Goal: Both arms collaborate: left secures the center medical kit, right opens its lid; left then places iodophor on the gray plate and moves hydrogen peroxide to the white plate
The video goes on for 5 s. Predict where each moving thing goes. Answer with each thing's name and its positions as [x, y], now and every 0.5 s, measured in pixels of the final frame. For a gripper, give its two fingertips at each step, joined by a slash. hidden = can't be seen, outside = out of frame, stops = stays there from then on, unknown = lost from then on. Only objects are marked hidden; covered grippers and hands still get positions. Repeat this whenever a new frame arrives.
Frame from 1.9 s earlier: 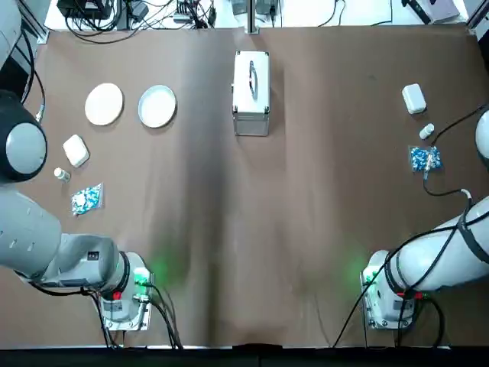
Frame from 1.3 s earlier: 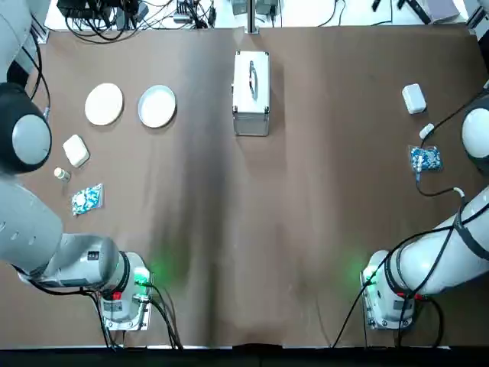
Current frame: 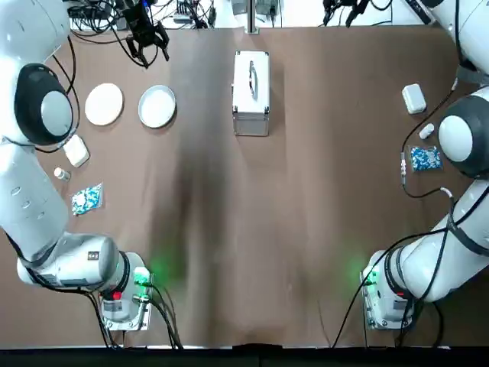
left gripper: [147, 68]/[167, 60] [153, 72]/[172, 63] [157, 74]/[177, 64] [162, 76]/[182, 66] [169, 78]/[188, 67] [176, 80]/[195, 68] [181, 81]/[200, 69] [185, 81]/[203, 68] [186, 82]/[205, 68] [186, 82]/[205, 68] [191, 89]/[210, 76]
right gripper: [325, 24]/[348, 27] [311, 30]/[332, 33] [299, 27]/[319, 32] [287, 28]/[308, 34] [280, 29]/[300, 37] [273, 32]/[293, 39] [270, 35]/[289, 42] stops

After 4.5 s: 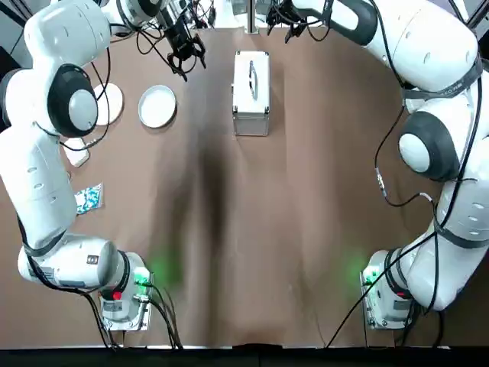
left gripper: [186, 82]/[205, 68] [192, 90]/[210, 77] [199, 92]/[216, 76] [208, 91]/[218, 73] [219, 93]/[221, 73] [227, 97]/[229, 78] [230, 100]/[232, 81] stops
right gripper: [268, 35]/[286, 43] [267, 36]/[285, 44] [267, 37]/[285, 44] [266, 38]/[284, 45] [264, 40]/[281, 47] [264, 40]/[282, 47] [264, 40]/[282, 47] [262, 41]/[279, 49] [255, 46]/[273, 55] [243, 63]/[260, 71] [242, 68]/[258, 76]

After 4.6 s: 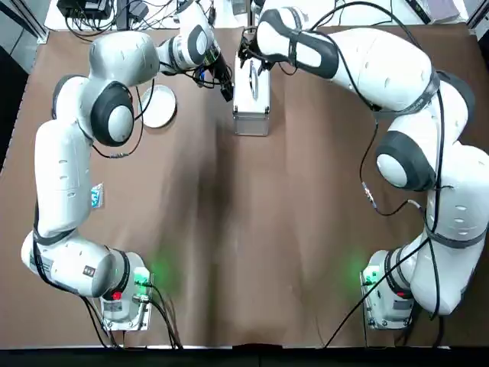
silver medical kit lid with handle: [251, 83] [251, 83] [251, 83] [251, 83] [251, 83] [251, 83] [251, 83] [252, 82] [253, 80] [255, 78] [259, 75]
right gripper: [241, 67]/[258, 76] [242, 68]/[258, 76] [243, 69]/[258, 76] [245, 70]/[259, 76] [247, 71]/[258, 76] [250, 72]/[257, 76] [252, 73]/[256, 75] [253, 72]/[257, 74] [255, 71]/[259, 73] [258, 69]/[261, 71] [263, 68]/[267, 70]

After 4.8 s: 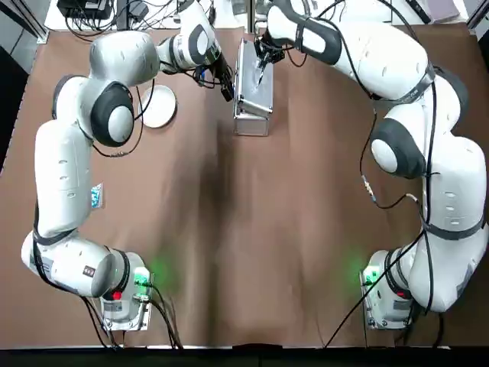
silver medical kit lid with handle: [256, 76] [264, 73] [273, 70] [279, 68] stops
left gripper: [229, 101]/[231, 83] [229, 101]/[231, 83] [229, 101]/[231, 83] [230, 103]/[231, 84] [230, 106]/[231, 86] [227, 96]/[230, 76] [232, 95]/[234, 75] [239, 98]/[240, 78] [247, 101]/[247, 82] [254, 104]/[254, 85] [257, 112]/[256, 93]
right gripper: [259, 67]/[263, 70] [270, 69]/[274, 71] [281, 70]/[285, 72] [289, 74]/[295, 77] [292, 78]/[305, 84] [295, 74]/[312, 84] [300, 69]/[318, 80] [321, 56]/[340, 66] [352, 37]/[373, 45] [384, 18]/[406, 24] [402, 2]/[426, 6]

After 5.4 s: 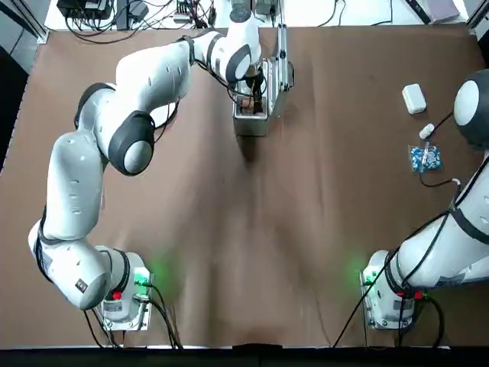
brown iodophor bottle with orange cap: [251, 107] [251, 107] [251, 107] [251, 107] [251, 106] [251, 106] [248, 95] [242, 77] [227, 57] [198, 41] [170, 35]
left gripper: [258, 114]/[258, 97] [258, 114]/[258, 97] [259, 115]/[258, 98] [258, 115]/[258, 99] [257, 115]/[257, 100] [257, 113]/[257, 101] [254, 102]/[254, 90] [249, 83]/[248, 72] [233, 61]/[232, 50] [203, 45]/[201, 33] [175, 40]/[172, 29]

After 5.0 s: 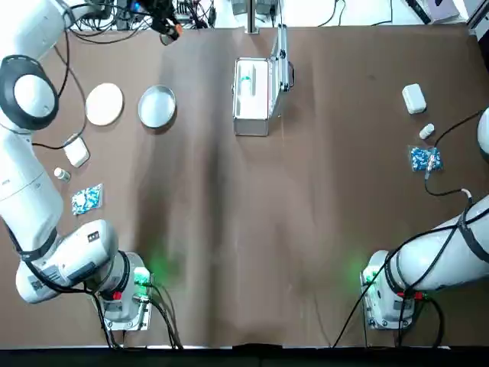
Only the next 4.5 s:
brown iodophor bottle with orange cap: [170, 35] [156, 37] [152, 45] [150, 62] [149, 80] [151, 92] [153, 99] [155, 102] stops
left gripper: [175, 40]/[172, 29] [158, 43]/[160, 31] [152, 50]/[155, 39] [148, 66]/[153, 55] [146, 83]/[150, 72] [148, 94]/[152, 84] [148, 102]/[155, 88] [148, 106]/[157, 86] [147, 97]/[157, 73] [148, 76]/[161, 53]

